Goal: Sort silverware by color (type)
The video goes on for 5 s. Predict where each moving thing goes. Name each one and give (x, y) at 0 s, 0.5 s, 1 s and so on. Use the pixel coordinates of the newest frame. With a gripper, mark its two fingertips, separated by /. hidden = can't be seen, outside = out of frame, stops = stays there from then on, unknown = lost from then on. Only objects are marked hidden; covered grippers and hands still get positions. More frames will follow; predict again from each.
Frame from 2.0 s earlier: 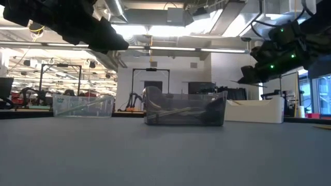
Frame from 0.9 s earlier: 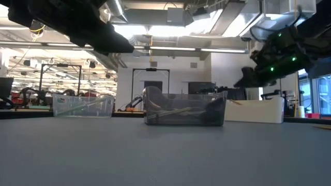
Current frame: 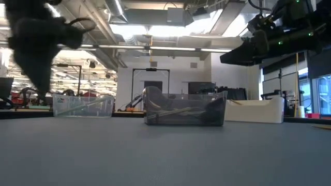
wooden utensil: hidden hidden hidden hidden hidden (4, 118) (20, 97) (35, 76) (82, 58) (133, 26) (162, 44)
robot's left gripper: (46, 92)/(49, 90) outside outside outside outside outside outside (32, 79)/(31, 78) (93, 49)/(93, 48) (139, 10)/(139, 9) (171, 2)/(172, 0)
robot's right gripper: (221, 58)/(221, 61) (221, 58)/(222, 61) (221, 59)/(222, 62) (221, 59)/(222, 62) (221, 59)/(222, 62) (221, 59)/(222, 62) (221, 59)/(222, 62) (221, 50)/(220, 58) (222, 43)/(217, 53) (204, 34)/(197, 46) (171, 22)/(166, 34)

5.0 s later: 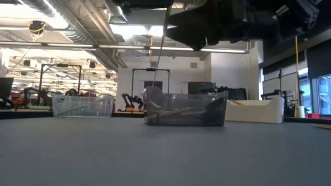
wooden utensil: (162, 44) (165, 44) (180, 48) (211, 66) (242, 83) hidden hidden hidden hidden hidden hidden
robot's left gripper: (171, 2)/(172, 0) (172, 2)/(173, 1) (155, 6)/(155, 4) (127, 59)/(124, 60) stops
robot's right gripper: (171, 22)/(166, 34) (164, 20)/(163, 23) (176, 22)/(176, 22) (222, 45)/(222, 45) (241, 78)/(241, 78) (248, 94)/(249, 94) (247, 81)/(253, 82) (285, 92)/(292, 93) (319, 116)/(328, 118) outside outside

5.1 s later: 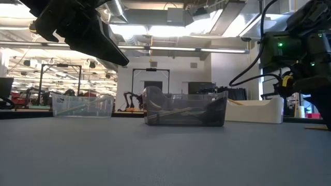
wooden utensil: (319, 128) (293, 106) (267, 84) (242, 76) (245, 91) (245, 101) hidden hidden hidden hidden hidden
robot's left gripper: (127, 62)/(125, 62) (127, 62)/(125, 62) (127, 62)/(125, 62) (127, 62)/(126, 62) (128, 62)/(126, 62) (128, 62)/(126, 62) (127, 26)/(124, 22) (112, 46)/(111, 44) (97, 46)/(97, 46) (91, 43)/(91, 42) (90, 44)/(90, 44)
robot's right gripper: outside (297, 112)/(298, 112) (243, 70)/(244, 70) (227, 60)/(227, 60) (232, 79)/(232, 79) (239, 94)/(240, 93) (220, 62)/(223, 62) (224, 60)/(224, 61) (244, 50)/(244, 50) (255, 53)/(255, 53) (254, 57)/(254, 57)

